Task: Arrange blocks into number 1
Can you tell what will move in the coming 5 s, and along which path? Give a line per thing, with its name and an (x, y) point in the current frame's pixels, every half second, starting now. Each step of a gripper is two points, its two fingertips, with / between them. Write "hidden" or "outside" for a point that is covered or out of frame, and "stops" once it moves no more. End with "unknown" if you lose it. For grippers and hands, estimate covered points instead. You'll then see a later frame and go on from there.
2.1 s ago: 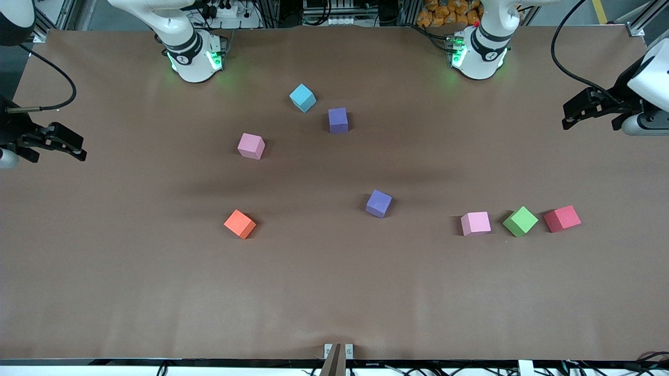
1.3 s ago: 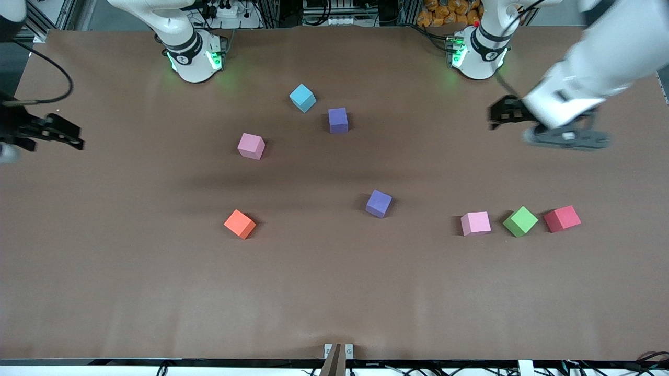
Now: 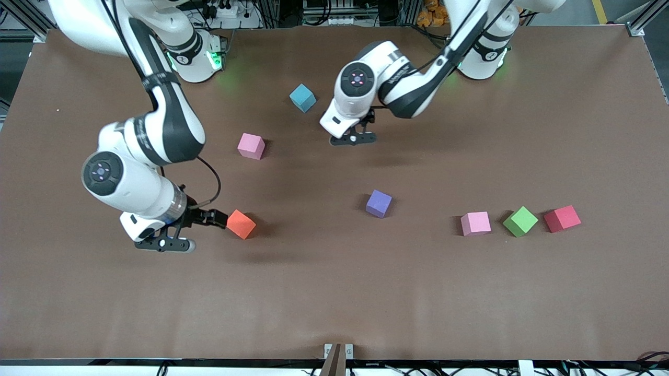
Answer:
orange block: (240, 223) (240, 223) (240, 223) (240, 223) (240, 223) (240, 224) (239, 225) (243, 218) (275, 191) (318, 157) (336, 143)
robot's left gripper: (332, 126)/(360, 123) (325, 118)/(350, 115) (324, 118)/(349, 114) (328, 118)/(352, 117) (338, 116)/(354, 117) (338, 113)/(353, 113) (333, 116)/(357, 115) (339, 151)/(366, 146) (371, 199)/(396, 187) (371, 210)/(393, 196) (368, 208)/(389, 191)
robot's right gripper: (192, 224)/(223, 226) (202, 220)/(224, 238) (215, 217)/(235, 236) (222, 217)/(244, 234) (225, 216)/(246, 233) (226, 216)/(247, 232) (231, 220)/(245, 229) (226, 220)/(242, 227) (275, 183)/(293, 184) (309, 154)/(326, 153) (329, 140)/(346, 139)

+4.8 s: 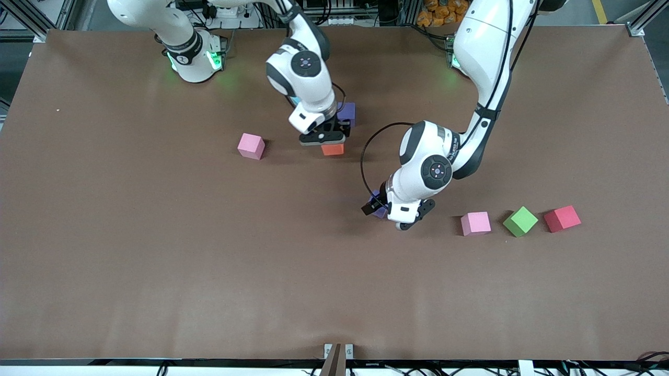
orange block: (332, 144) (342, 141) (346, 135) (346, 133) (346, 132) (346, 131) (346, 129) hidden hidden hidden hidden
robot's left gripper: (367, 209)/(387, 192) (371, 208)/(391, 191) (374, 209)/(393, 191) (378, 209)/(393, 194) (370, 203)/(383, 195) (342, 177)/(357, 173) (339, 162)/(355, 160) (340, 153)/(356, 152) (340, 151)/(356, 151) (337, 149)/(353, 150) (335, 146)/(351, 147)
robot's right gripper: (323, 143)/(340, 142) (335, 139)/(351, 138) (338, 133)/(354, 132) (336, 130)/(358, 128) (321, 121)/(347, 117) (302, 116)/(326, 106) (291, 107)/(315, 96) stops

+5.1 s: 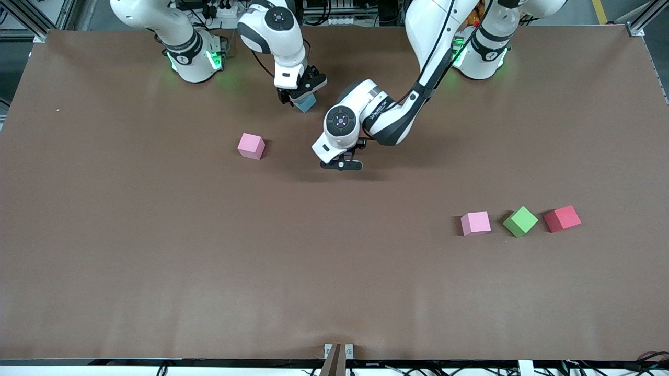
cyan block: (304, 99) (304, 99) (304, 99) (304, 99) (306, 100) (322, 87) (337, 78) (345, 83) (344, 89) (344, 92) (344, 95)
robot's left gripper: (334, 146)/(352, 147) (339, 159)/(366, 159) (387, 190)/(417, 186) (420, 204)/(451, 202) (438, 210)/(469, 208) (456, 218)/(487, 217) (457, 227)/(486, 226) (464, 227)/(494, 226) (467, 224)/(496, 222) (469, 223)/(493, 222) (462, 226)/(479, 227)
robot's right gripper: (292, 104)/(313, 91) (292, 103)/(313, 90) (291, 103)/(312, 90) (291, 104)/(311, 91) (298, 106)/(311, 98) (315, 91)/(329, 86) (330, 79)/(345, 75) (338, 83)/(353, 80) (335, 91)/(350, 89) (337, 96)/(352, 94) (336, 100)/(351, 98)

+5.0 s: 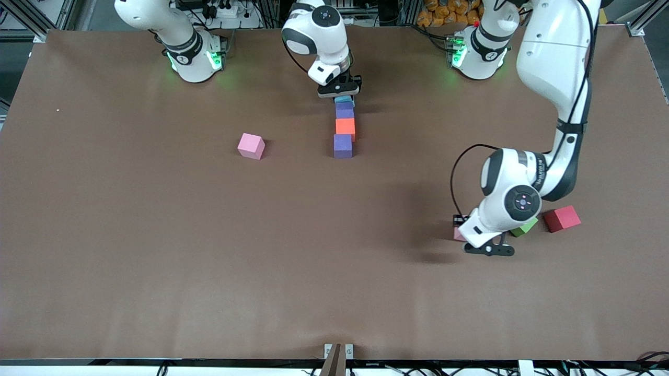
pink block: (467, 229) (435, 222) (401, 208) hidden hidden (348, 167) (347, 166) hidden hidden (344, 166) (344, 166)
robot's left gripper: (460, 226)/(478, 227) (424, 219)/(442, 220) (398, 206)/(416, 205) (353, 183)/(370, 180) (337, 174)/(353, 171) (336, 167)/(352, 165) (336, 164)/(351, 162) (337, 164)/(352, 162) (332, 168)/(359, 165) (364, 184)/(396, 177) (468, 181)/(503, 170)
robot's right gripper: (336, 100)/(351, 98) (330, 104)/(355, 102) (303, 103)/(331, 103) (238, 150)/(271, 146) (178, 178)/(214, 176) (122, 185)/(163, 185) (62, 173)/(103, 174) (38, 153)/(82, 153) (29, 152)/(74, 153) stops

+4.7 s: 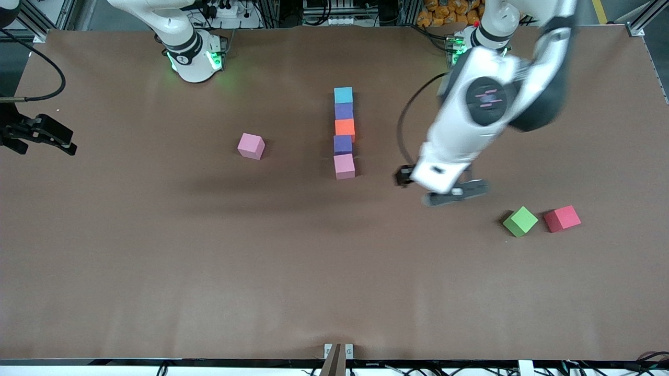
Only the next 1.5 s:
robot's left gripper: (404, 185)/(438, 177) (527, 173)/(561, 162) (554, 155)/(594, 143) (574, 141)/(617, 132)

